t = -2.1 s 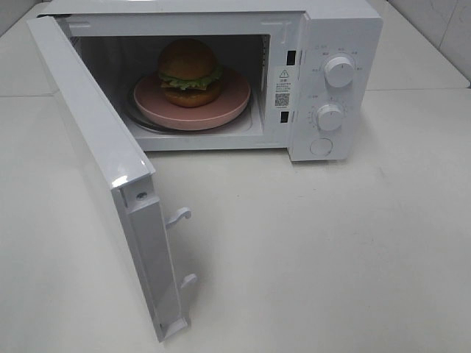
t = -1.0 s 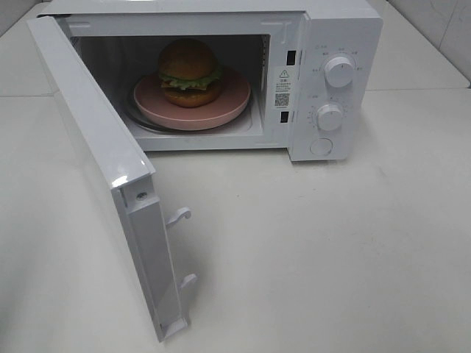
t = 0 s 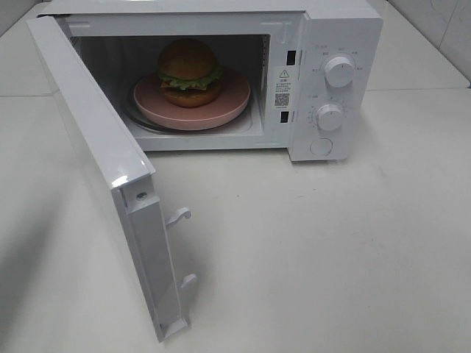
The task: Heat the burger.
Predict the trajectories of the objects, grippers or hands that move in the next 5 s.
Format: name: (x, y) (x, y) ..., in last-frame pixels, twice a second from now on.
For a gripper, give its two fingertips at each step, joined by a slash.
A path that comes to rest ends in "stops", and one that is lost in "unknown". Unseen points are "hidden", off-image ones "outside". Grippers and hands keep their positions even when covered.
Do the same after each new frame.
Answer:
white microwave door: (107, 169) (107, 169) (109, 169) (124, 160) (164, 128) (175, 105) (177, 97) (177, 94) stops
left gripper: outside outside (37, 112)/(35, 152) (75, 116)/(69, 154) (122, 118)/(118, 156) (169, 107)/(170, 140) (205, 95)/(210, 123) (229, 91)/(237, 118) (245, 85)/(258, 108) (251, 79)/(268, 98) (272, 97)/(287, 122)

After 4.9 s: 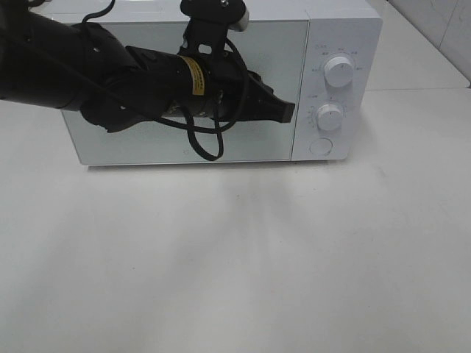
left gripper: (269, 90)/(292, 112) (282, 127)/(265, 163) (213, 133)/(193, 171) (93, 98)/(92, 156) outside outside outside outside outside outside outside

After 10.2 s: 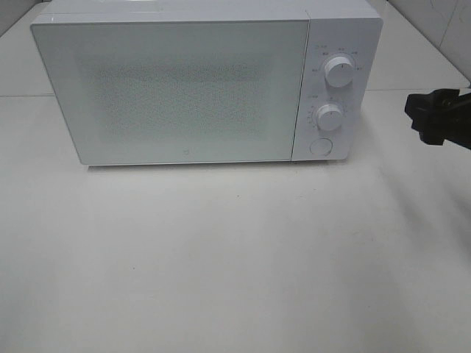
right gripper: (408, 105)/(439, 94) (399, 151)/(407, 122) (352, 177)/(363, 140) (332, 191)/(345, 154) (330, 174)/(345, 143) (315, 164)/(329, 131) (296, 157)/(313, 129) (285, 150)/(302, 125) (285, 147)/(304, 123) (286, 144)/(306, 120) (286, 141)/(311, 118)

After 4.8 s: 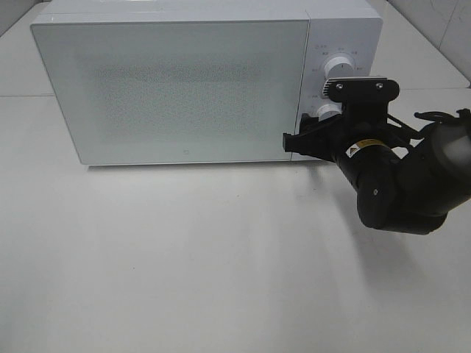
right gripper: (286, 142)/(308, 119) (286, 139)/(316, 116) (298, 116)/(331, 110) (315, 119)/(336, 107) (325, 137)/(332, 106) (311, 135)/(316, 96) (310, 138)/(311, 87) (319, 147)/(313, 93) (313, 146)/(328, 103) (307, 144)/(343, 113) (377, 182)/(437, 138)

